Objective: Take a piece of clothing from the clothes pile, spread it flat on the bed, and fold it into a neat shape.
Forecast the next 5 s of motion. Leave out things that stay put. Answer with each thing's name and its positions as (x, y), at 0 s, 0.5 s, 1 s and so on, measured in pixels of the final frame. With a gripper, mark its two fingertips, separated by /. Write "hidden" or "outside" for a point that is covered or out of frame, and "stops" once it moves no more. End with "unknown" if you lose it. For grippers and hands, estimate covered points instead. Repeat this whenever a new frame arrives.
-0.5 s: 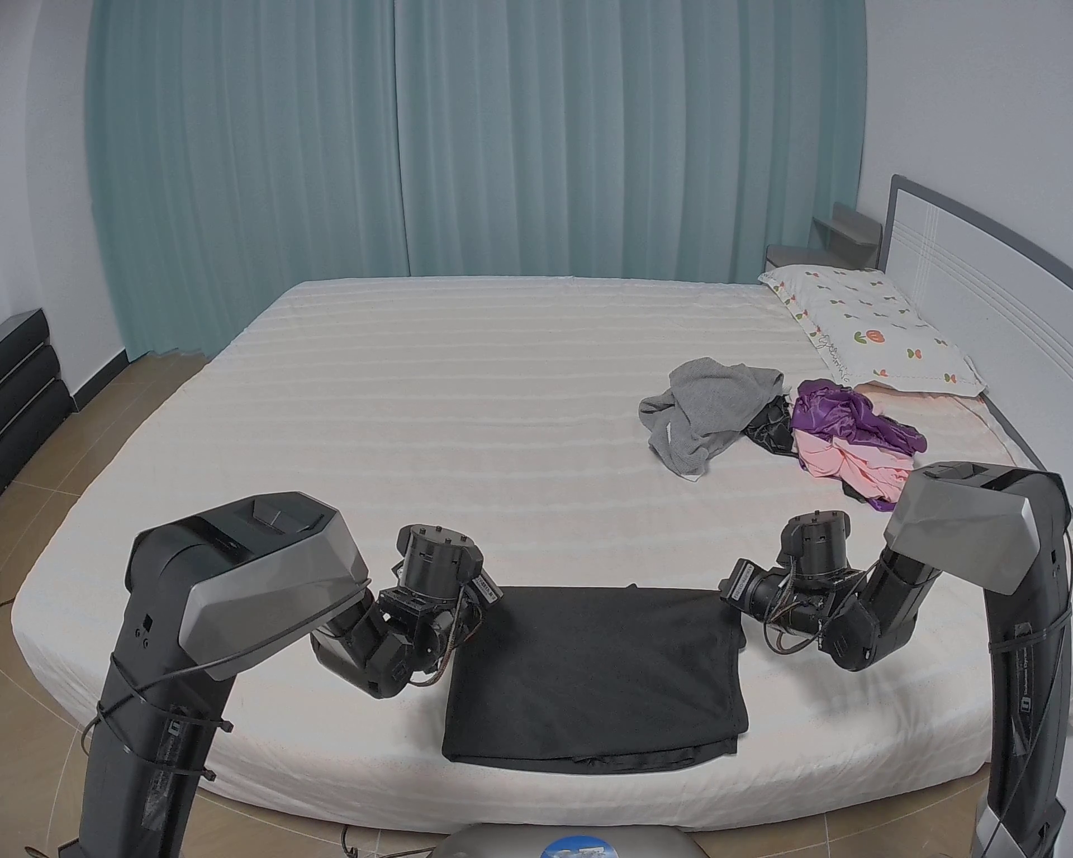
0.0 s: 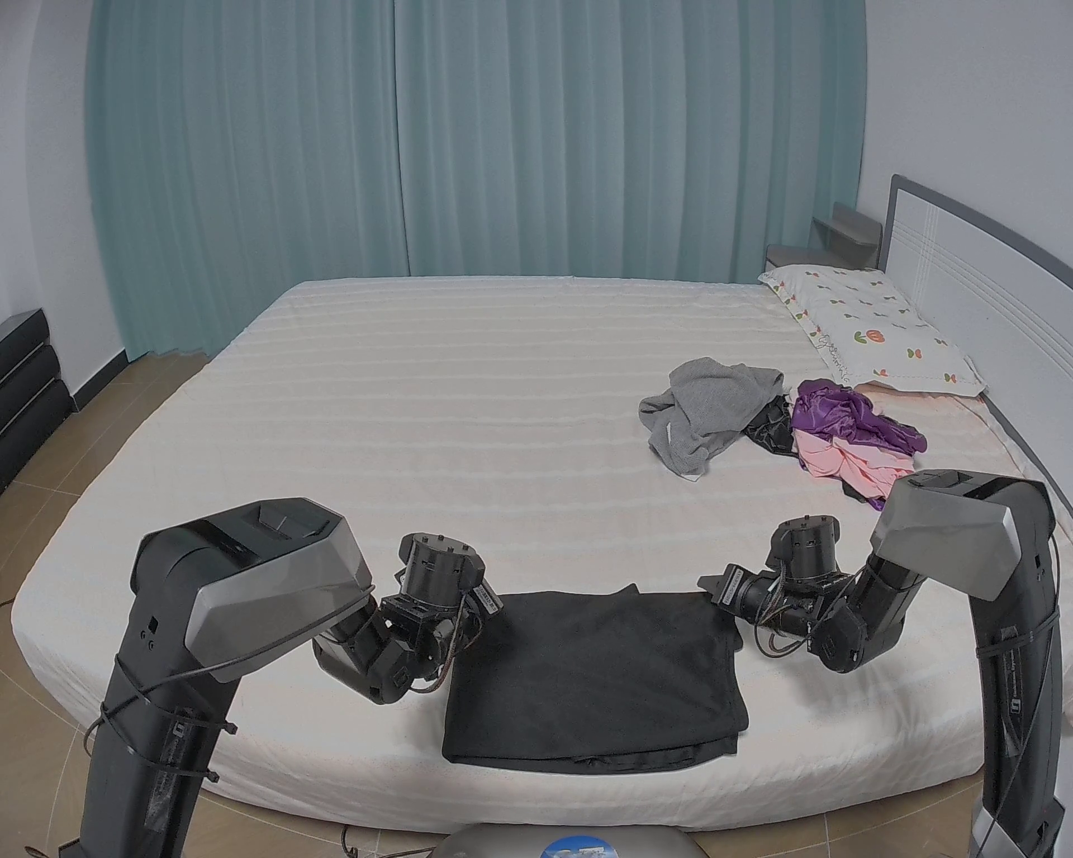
robot's left gripper: (461, 602)/(478, 591) (427, 624)/(481, 579) (369, 621)/(411, 566) (363, 616)/(403, 559) (360, 615)/(400, 558) (360, 616)/(401, 559) (360, 616)/(401, 560) (362, 618)/(403, 562) (363, 618)/(405, 562) (363, 620)/(405, 565) (348, 604)/(393, 548)
robot's right gripper: (703, 583)/(728, 595) (707, 621)/(759, 645) (708, 695)/(763, 711) (731, 715)/(742, 717) (746, 721)/(749, 722) (711, 696)/(769, 707) (705, 597)/(757, 621) (732, 585)/(735, 586) (736, 584)/(739, 586) (726, 569)/(773, 598) (795, 528)/(841, 562)

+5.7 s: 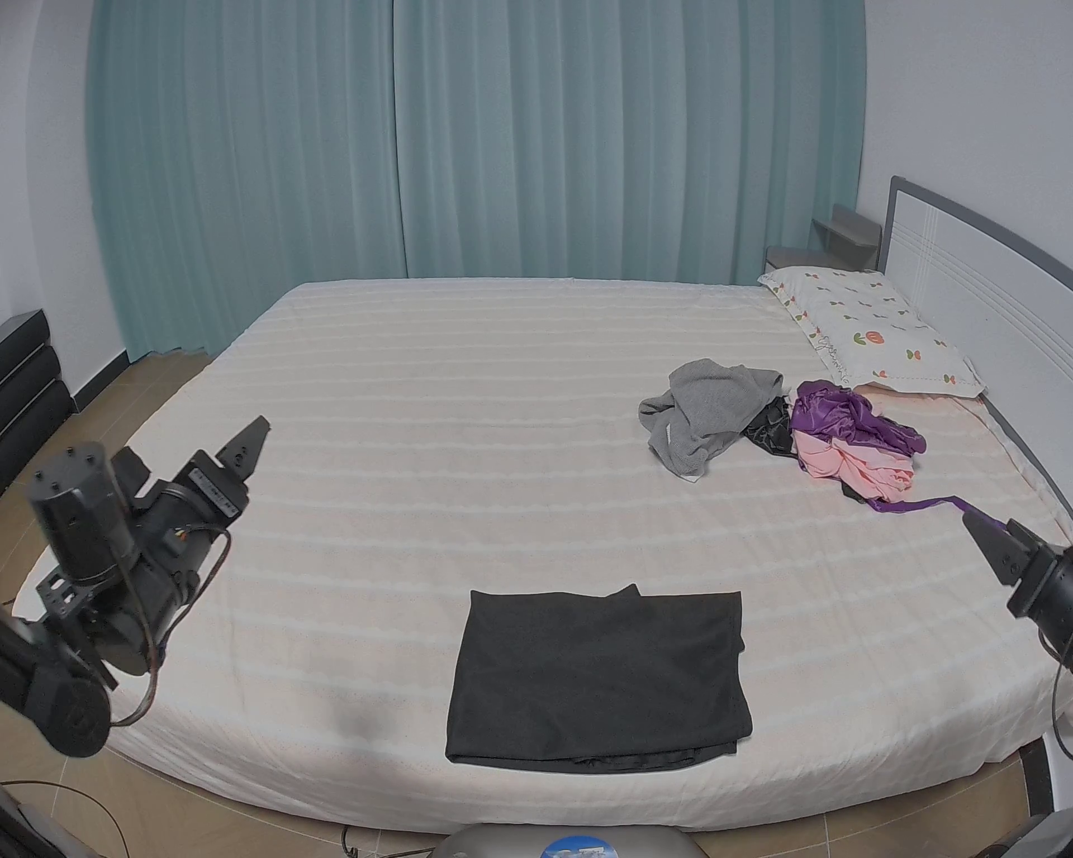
robot's left gripper: (204, 485)/(262, 426) (34, 494)/(95, 453) outside/(14, 566) outside outside/(9, 659) (28, 697)/(105, 736) (43, 703)/(117, 747) (55, 715)/(131, 759) stops
robot's right gripper: (968, 512)/(1009, 525) (978, 674)/(1026, 630) (989, 740)/(1045, 665) (1014, 755)/outside (1053, 682)/outside (1022, 707)/outside (1008, 721)/(1065, 683) (1005, 724)/(1063, 684) stops

